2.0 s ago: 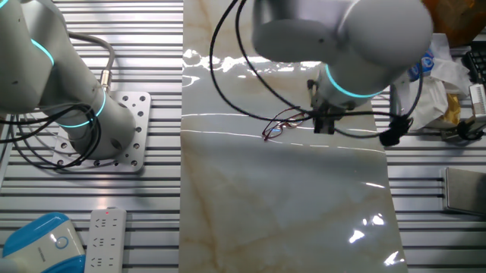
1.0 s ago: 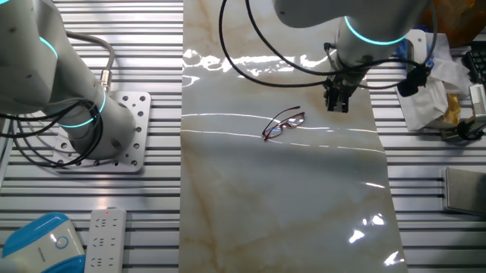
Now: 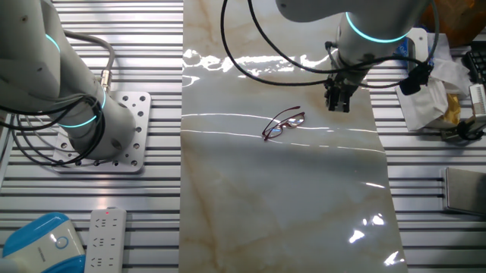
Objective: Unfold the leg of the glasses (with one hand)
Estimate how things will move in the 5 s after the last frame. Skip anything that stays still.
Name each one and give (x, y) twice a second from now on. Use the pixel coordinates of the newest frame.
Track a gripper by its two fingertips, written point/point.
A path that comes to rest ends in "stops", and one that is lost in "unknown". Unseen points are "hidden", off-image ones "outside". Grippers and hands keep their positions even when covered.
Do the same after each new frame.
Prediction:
gripper: (330, 104)/(330, 104) (330, 104)/(330, 104) (330, 104)/(330, 104) (330, 104)/(330, 104) (330, 104)/(330, 104) (329, 104)/(329, 104) (330, 104)/(330, 104) (324, 95)/(325, 100) (308, 92)/(309, 98) (295, 95)/(295, 102) (291, 94)/(292, 101)

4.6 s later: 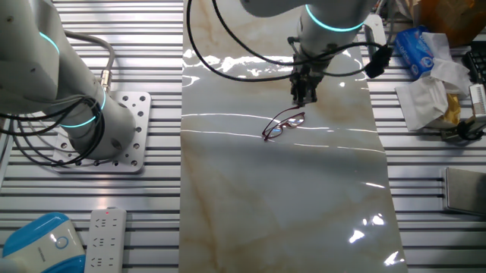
gripper: (295, 95)/(296, 102) (291, 94)/(292, 101) (286, 98)/(288, 104) (280, 101)/(282, 106) (278, 108)/(280, 113) (276, 116)/(278, 122) (278, 115)/(281, 121) (282, 108)/(285, 114) (291, 109)/(294, 114) (291, 114)/(294, 119) (291, 117)/(295, 122)

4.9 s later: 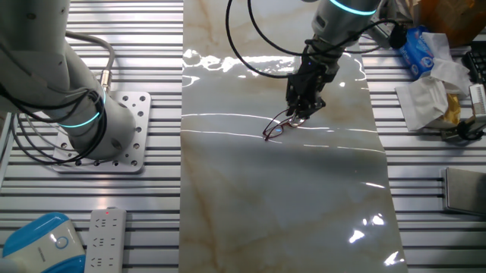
gripper: (291, 116)/(295, 121) (291, 116)/(294, 122) (292, 118)/(292, 118) (291, 118)/(292, 121) (291, 118)/(294, 124) (290, 119)/(292, 123) (292, 120)/(292, 121) (291, 118)/(291, 118) (290, 116)/(290, 116) (289, 114)/(289, 114) (287, 110)/(287, 110)

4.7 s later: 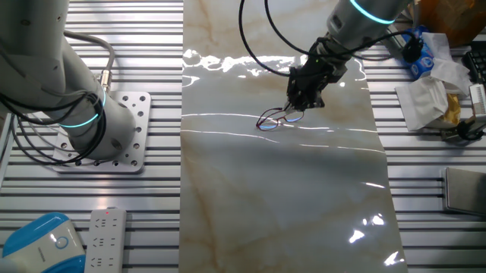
dark red framed glasses: (279, 118) (278, 117) (277, 117) (277, 116) (280, 114) (284, 112) (282, 110) (278, 110) (275, 109) (270, 108) (270, 107)
gripper: (289, 112)/(289, 112) (287, 109)/(287, 109) (284, 109)/(285, 109) (287, 108)/(287, 108) (290, 105)/(291, 105) (294, 103)/(294, 103) (293, 98)/(293, 99) (289, 100)/(289, 101) (286, 95)/(286, 96) (281, 94)/(281, 94) (281, 94)/(281, 94)

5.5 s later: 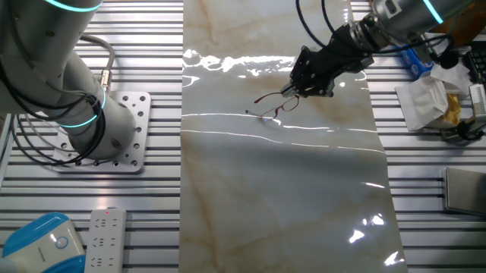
dark red framed glasses: (273, 107) (278, 109) (282, 111) (287, 113) (291, 115) stops
gripper: (285, 95)/(285, 95) (290, 98)/(291, 98) (295, 100)/(295, 100) (297, 99)/(298, 102) (305, 96)/(308, 108) (315, 89)/(322, 113) (322, 77)/(332, 111) (320, 69)/(328, 98) (313, 57)/(320, 86) (293, 46)/(299, 74) (271, 53)/(276, 83)

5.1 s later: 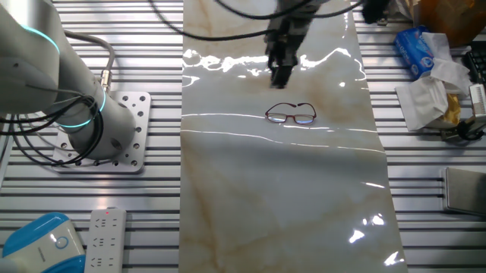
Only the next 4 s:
gripper: (267, 54)/(272, 84) (261, 58)/(264, 82) (255, 66)/(256, 81) (253, 72)/(253, 79) (247, 73)/(246, 80) (243, 76)/(243, 76) (243, 76)/(243, 76) (240, 74)/(240, 74) (237, 70)/(237, 70)

